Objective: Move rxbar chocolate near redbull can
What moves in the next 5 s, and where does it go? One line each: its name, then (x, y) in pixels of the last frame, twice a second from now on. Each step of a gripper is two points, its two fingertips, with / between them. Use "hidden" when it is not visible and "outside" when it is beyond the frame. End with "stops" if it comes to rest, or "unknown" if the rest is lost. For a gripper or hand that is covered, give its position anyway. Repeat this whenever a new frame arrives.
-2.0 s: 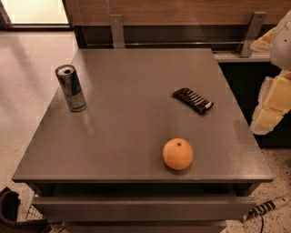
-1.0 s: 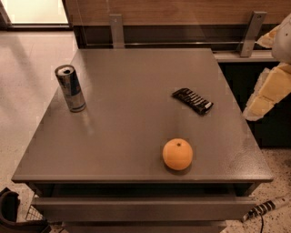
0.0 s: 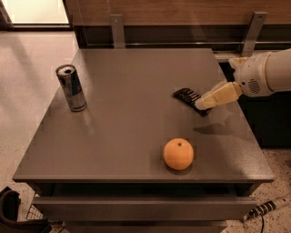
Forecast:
robot gripper: (198, 106)/(230, 61) (193, 97)/(232, 58) (187, 99)/(226, 64) (182, 109)/(219, 80) (178, 116)/(214, 91) (178, 112)/(213, 91) (187, 103)/(210, 91) (191, 101)/(207, 91) (191, 101)/(205, 91) stops

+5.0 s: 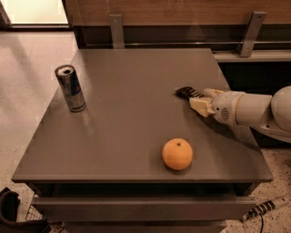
black rxbar chocolate bar: (195, 99) (195, 99) (195, 99) (194, 99) (194, 99) (194, 99) (194, 99) (192, 91) (190, 83) (181, 82) (172, 81)
robot gripper: (191, 101)/(204, 91) (191, 101)/(202, 92) (191, 101)/(201, 92) (190, 101)/(201, 92) (190, 101)/(200, 92) (190, 101)/(200, 92) (190, 101)/(200, 92) (187, 94)/(198, 84) (186, 86)/(196, 76) (177, 86)/(188, 73) (168, 86)/(179, 71)

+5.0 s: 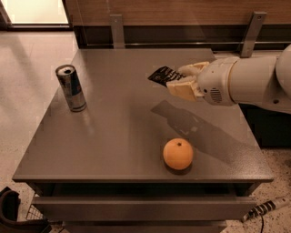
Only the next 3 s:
black rxbar chocolate bar: (172, 81) (147, 92) (117, 106) (92, 118) (76, 123) (75, 125) (73, 128)
robot gripper: (168, 86)/(179, 71) (143, 97)/(153, 81) (115, 112)/(122, 94) (92, 124)/(96, 105) (78, 128)/(79, 110) (76, 131)/(77, 112) (75, 133)/(75, 115)

